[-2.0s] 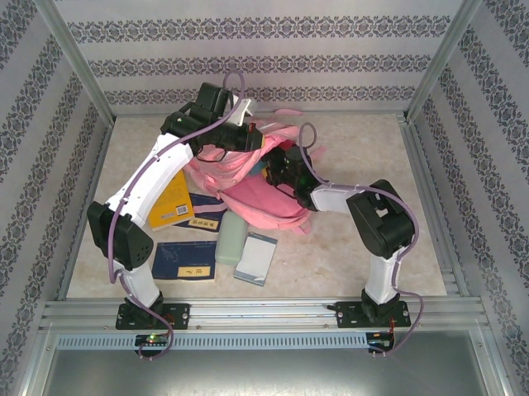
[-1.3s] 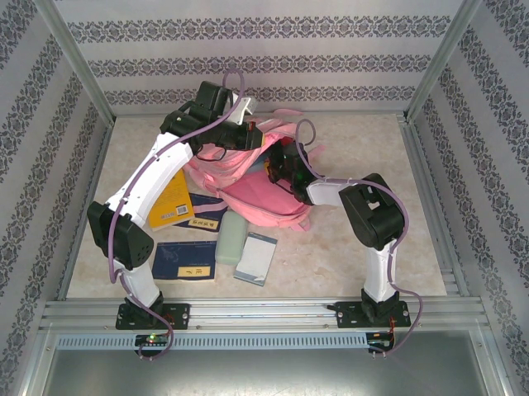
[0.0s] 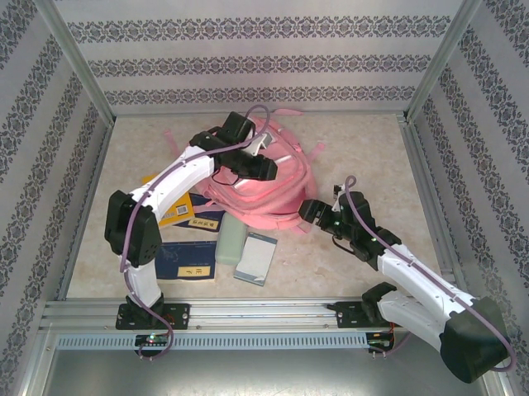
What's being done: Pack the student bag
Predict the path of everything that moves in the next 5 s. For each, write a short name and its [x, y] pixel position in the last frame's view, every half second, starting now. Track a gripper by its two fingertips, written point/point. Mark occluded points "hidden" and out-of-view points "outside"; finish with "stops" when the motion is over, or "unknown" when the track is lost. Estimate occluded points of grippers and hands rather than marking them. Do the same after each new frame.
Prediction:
pale green pencil case: [231, 238] [231, 238] [231, 238] [231, 238] [232, 237] [233, 235] [233, 234] [246, 238] [259, 242] [261, 241] [277, 228]
robot's left gripper: [265, 175]/[275, 176] [213, 217]/[235, 218] [211, 242]/[240, 246] [216, 244]/[244, 247] [223, 244]/[241, 246] [213, 252]/[230, 254] [222, 240]/[236, 248] [238, 235]/[244, 253] [240, 236]/[243, 254] [245, 235]/[248, 252] [243, 226]/[250, 255]
robot's right gripper: [301, 206]/[318, 214] [306, 213]/[325, 221] [307, 220]/[326, 228] [307, 222]/[326, 230] [310, 219]/[328, 228] [307, 218]/[325, 227] [287, 207]/[301, 213] [281, 212]/[291, 215] [268, 234]/[276, 234] [262, 242]/[269, 242] [271, 235]/[275, 237]

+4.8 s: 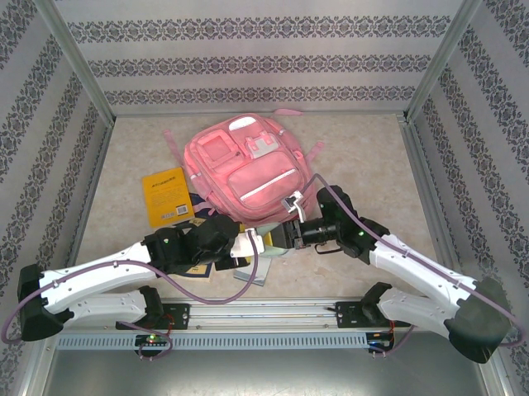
pale green pencil case: [263, 240] [298, 210] [308, 211] [318, 213] [319, 209] [308, 196] [297, 183] [290, 176] hidden hidden hidden
robot's left gripper: [245, 233]/[249, 254] [238, 201]/[253, 221] [258, 184]/[274, 195] [265, 181]/[277, 187] [272, 188]/[272, 188] [254, 142]/[254, 142] [257, 145]/[257, 145] [263, 140]/[263, 140] [261, 135]/[261, 135] stops
robot's right gripper: [264, 241]/[269, 242] [302, 211]/[307, 214] [325, 213]/[331, 218] [326, 215]/[332, 219] [327, 216]/[332, 220] [328, 211]/[334, 215] [305, 191]/[309, 197] [284, 154]/[285, 161] [261, 130]/[263, 145] [273, 134]/[278, 154] [286, 146]/[291, 165]

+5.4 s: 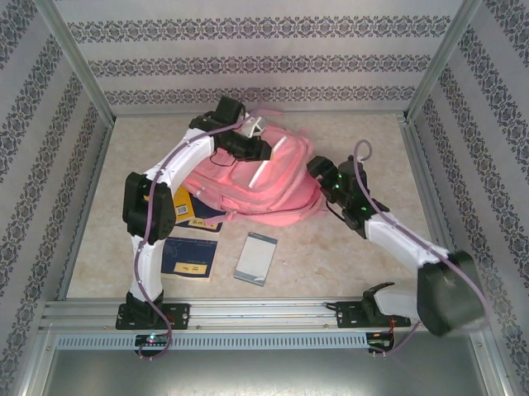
white notepad with grey-blue edges: [255, 258] [256, 258] [256, 258] [256, 257] [267, 256] [273, 255] [273, 255] [277, 253] [283, 247] [289, 241] [295, 239]
robot's left gripper: [267, 158]/[271, 158] [246, 180]/[255, 181] [230, 231]/[234, 231] [230, 236]/[235, 236] [238, 248]/[244, 248] [247, 257]/[251, 256] [248, 260]/[251, 260] [251, 260]/[253, 260] [251, 260]/[253, 260] [244, 256]/[251, 256] [263, 185]/[277, 188]
robot's right gripper: [311, 162]/[322, 179] [291, 210]/[308, 211] [248, 234]/[257, 230] [256, 241]/[264, 239] [281, 247]/[292, 246] [287, 246]/[299, 249] [284, 249]/[296, 253] [283, 245]/[292, 249] [274, 246]/[279, 250] [283, 240]/[285, 242] [299, 240]/[302, 242]

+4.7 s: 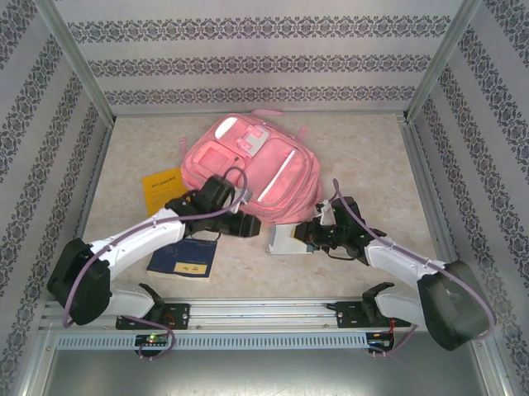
white notepad with grey-blue edges: [291, 238] [298, 240] [306, 242] [312, 233] [315, 208] [309, 194] [301, 183] hidden hidden hidden hidden
robot's left gripper: [248, 229]/[260, 231] [268, 172]/[282, 175] [280, 182]/[286, 182] [278, 171]/[278, 171] [265, 157]/[265, 157] [256, 146]/[256, 146] [254, 135]/[254, 135] [255, 137]/[255, 137] [255, 135]/[255, 135] [256, 128]/[256, 128] [256, 122]/[256, 122]
robot's right gripper: [291, 235]/[294, 237] [302, 242]/[305, 244] [307, 240]/[310, 242] [313, 230]/[316, 232] [318, 201]/[321, 203] [313, 192]/[315, 195] [304, 184]/[306, 186] [269, 168]/[271, 171] [242, 160]/[244, 163] [217, 164]/[222, 169] [211, 156]/[225, 167]

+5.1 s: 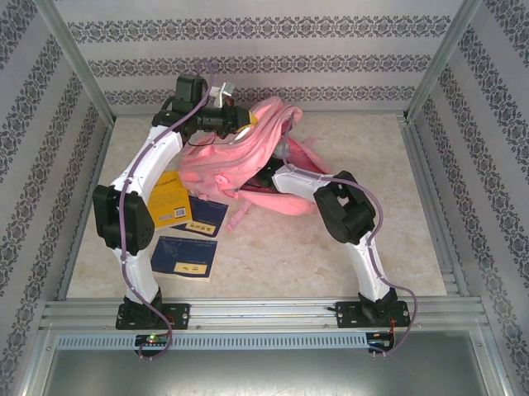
pink backpack: [250, 161] [254, 163] [256, 159] [257, 160] [257, 160] [259, 163] [264, 170] [274, 181] [281, 190] [286, 197] [289, 201]
navy book with yellow label: [195, 215] [195, 215] [195, 215] [195, 215] [195, 215] [195, 215] [195, 215] [192, 218] [189, 222] stops
robot's left gripper: [256, 122]/[256, 122] [254, 123]/[254, 123] [249, 121]/[249, 121] [246, 120]/[246, 120] [246, 121]/[246, 121] [256, 116]/[256, 116] [285, 134]/[285, 134] [286, 153]/[286, 153] [289, 156]/[289, 155] [282, 158]/[286, 156] [257, 155]/[266, 154]
robot's right gripper: [210, 155]/[226, 167] [217, 160]/[230, 176] [225, 160]/[238, 177] [236, 153]/[245, 171] [262, 158]/[270, 177] [263, 190]/[270, 200] [266, 192]/[274, 203] [288, 197]/[298, 209] [324, 198]/[332, 211] [332, 211]/[336, 216] [362, 209]/[363, 210]

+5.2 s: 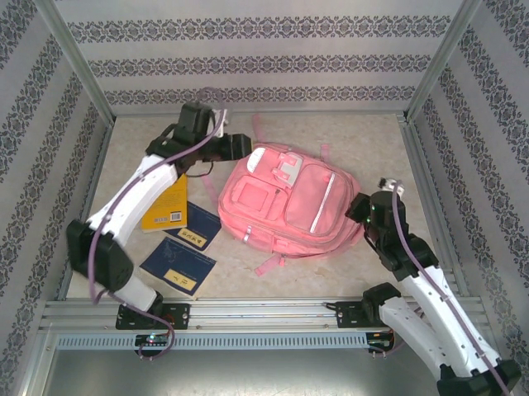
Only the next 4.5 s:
pink backpack: [290, 201] [290, 201] [307, 173] [312, 166] stops
navy book with yellow label: [178, 266] [178, 266] [184, 263] [206, 248] [219, 240] [221, 243] [223, 247] [220, 251] [218, 254] [217, 256]
navy book with yellow label: [188, 224] [188, 224] [193, 221] [201, 207] [204, 199] stops
yellow book: [164, 201] [164, 201] [164, 201] [169, 195] stops
robot's left gripper: [236, 149]/[251, 147] [176, 238]/[196, 227] [184, 267]/[201, 255] [221, 241]/[235, 231] [208, 253]/[223, 245] [211, 256]/[223, 247] [207, 259]/[219, 250] [204, 271]/[216, 261] [204, 271]/[214, 264] [205, 271]/[211, 266]
robot's right gripper: [358, 197]/[358, 197] [258, 229]/[258, 229] [279, 189]/[279, 189] [260, 197]/[269, 195] [237, 215]/[247, 214] [232, 229]/[241, 227] [233, 236]/[241, 236] [233, 237]/[241, 237] [229, 241]/[237, 242] [230, 241]/[237, 243]

